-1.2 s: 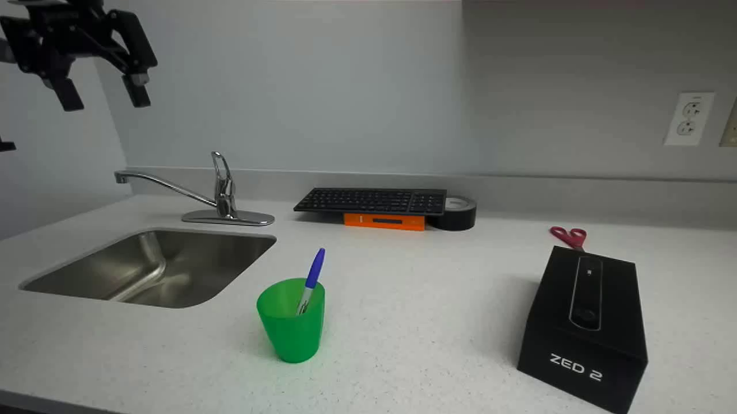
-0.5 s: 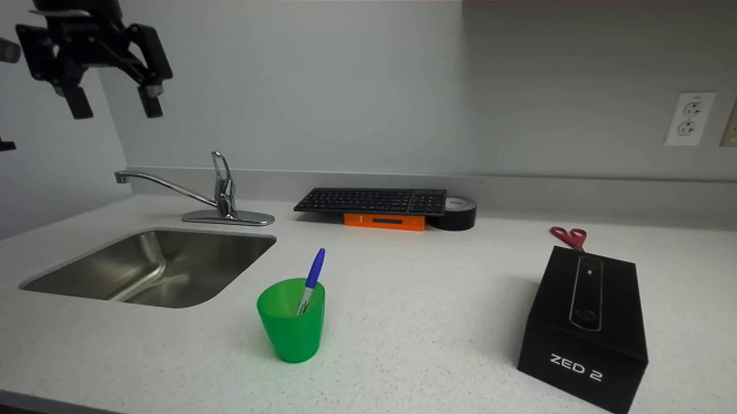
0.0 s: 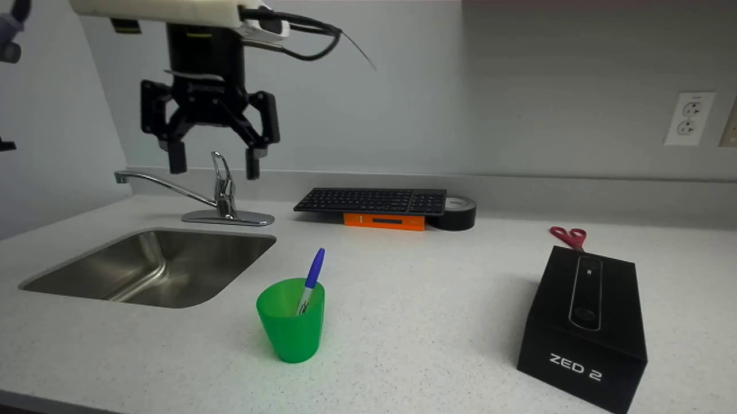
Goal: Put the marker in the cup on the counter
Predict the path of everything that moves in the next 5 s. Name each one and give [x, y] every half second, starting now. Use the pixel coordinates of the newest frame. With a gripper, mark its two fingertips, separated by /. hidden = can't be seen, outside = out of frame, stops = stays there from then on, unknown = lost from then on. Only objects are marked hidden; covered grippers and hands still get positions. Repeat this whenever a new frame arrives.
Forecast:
blue-capped marker: [305, 296] [305, 296] [305, 296] [305, 296] [305, 296] [305, 296] [307, 297] [312, 301] [320, 283] [328, 214] [309, 184]
green plastic cup: [293, 320] [293, 320] [293, 320] [293, 320] [293, 320] [293, 320] [293, 320] [301, 327] [309, 334] stops
gripper: [251, 178]/[183, 174] [306, 179]/[231, 175] [309, 183]/[238, 180] [341, 217]/[275, 217] [344, 253]/[280, 250] [344, 272]/[283, 267] [346, 273]/[313, 269] [335, 264]/[329, 263] [332, 253]/[329, 253] [358, 173]/[355, 172] [329, 138]/[327, 138]

